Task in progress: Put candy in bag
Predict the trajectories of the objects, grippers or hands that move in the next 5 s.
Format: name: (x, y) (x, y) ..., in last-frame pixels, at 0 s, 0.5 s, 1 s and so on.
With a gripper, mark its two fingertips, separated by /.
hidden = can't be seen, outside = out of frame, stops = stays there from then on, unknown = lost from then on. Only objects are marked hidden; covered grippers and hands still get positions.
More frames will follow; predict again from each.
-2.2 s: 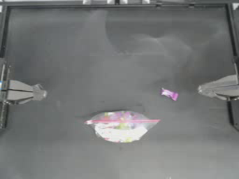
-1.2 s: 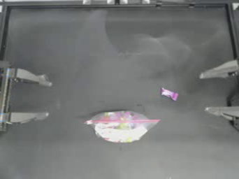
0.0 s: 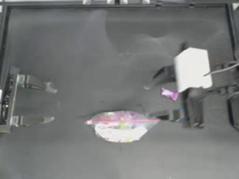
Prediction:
right gripper: (145, 88)/(146, 115) (122, 98)/(124, 126) (105, 104)/(106, 132) (95, 108)/(96, 134) (89, 109)/(90, 134) (87, 112)/(89, 133) (87, 115)/(89, 130) (88, 117)/(89, 128) (88, 119)/(89, 126) (89, 121)/(89, 124) (89, 121)/(90, 124)

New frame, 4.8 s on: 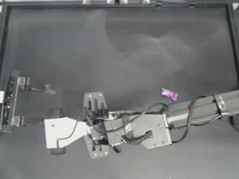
left gripper: (55, 93)/(53, 119) (55, 93)/(53, 119) (56, 92)/(53, 118) (60, 94)/(57, 120) (70, 98)/(66, 124) (83, 104)/(79, 130) (91, 108)/(87, 133) (93, 108)/(89, 133) (94, 111)/(91, 129) (93, 114)/(92, 126) (93, 115)/(92, 125)
right gripper: (89, 121)/(90, 124) (90, 121)/(90, 124) (90, 121)/(91, 124) (95, 120)/(95, 123) (100, 119)/(101, 122) (102, 119)/(103, 121) stops

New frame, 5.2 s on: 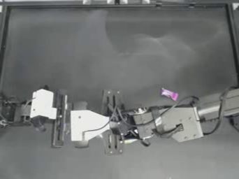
right gripper: (103, 119)/(103, 121) (103, 119)/(103, 121) (103, 119)/(103, 121) (103, 119)/(104, 121) (108, 118)/(108, 121) (114, 117)/(114, 120) (122, 117)/(122, 120) (133, 117)/(132, 120) (143, 117)/(142, 120) (150, 119)/(150, 121) (156, 121)/(155, 123)

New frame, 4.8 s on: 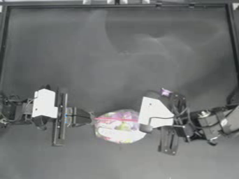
clear zip bag of candies: (121, 126) (122, 126) (124, 126) (125, 124) (126, 117) (125, 106) (125, 104) (125, 105) stops
left gripper: (95, 118)/(94, 120) (95, 118)/(94, 120) (95, 118)/(94, 121) (95, 118)/(94, 120) (95, 112)/(95, 114) (96, 100)/(95, 102) (97, 98)/(97, 100) (99, 99)/(99, 101) (103, 100)/(103, 102) (104, 101)/(104, 103) (106, 102)/(106, 104)
right gripper: (153, 120)/(153, 123) (159, 122)/(159, 124) (163, 122)/(162, 124) (164, 119)/(164, 121) (164, 111)/(164, 113) (162, 100)/(161, 103) (161, 97)/(160, 99) (159, 100)/(159, 102) (158, 102)/(157, 104) (156, 104)/(156, 106) (155, 104)/(155, 107)

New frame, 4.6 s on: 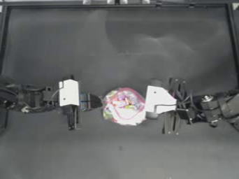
left gripper: (105, 101)/(105, 104) (107, 102)/(107, 104) (107, 103)/(107, 105) (107, 104)/(107, 106) stops
right gripper: (156, 104)/(156, 107) (155, 103)/(154, 108) (155, 100)/(154, 112) (156, 97)/(154, 115) (159, 91)/(156, 115) (170, 79)/(164, 102) (171, 75)/(163, 97) (169, 79)/(162, 99) (167, 84)/(161, 100) (166, 87)/(162, 98) (166, 91)/(164, 96)

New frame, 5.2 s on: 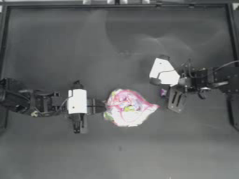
purple wrapped candy: (168, 94) (173, 89) (158, 92) (143, 94) hidden hidden hidden hidden (131, 107) stops
right gripper: (166, 92)/(164, 96) (171, 86)/(169, 91) (156, 89)/(154, 93) (141, 92)/(140, 96) (135, 96)/(134, 100) (131, 101)/(130, 105) (129, 103)/(128, 107) (129, 100)/(127, 110) (131, 94)/(128, 114) (134, 88)/(131, 111) (138, 83)/(134, 108)

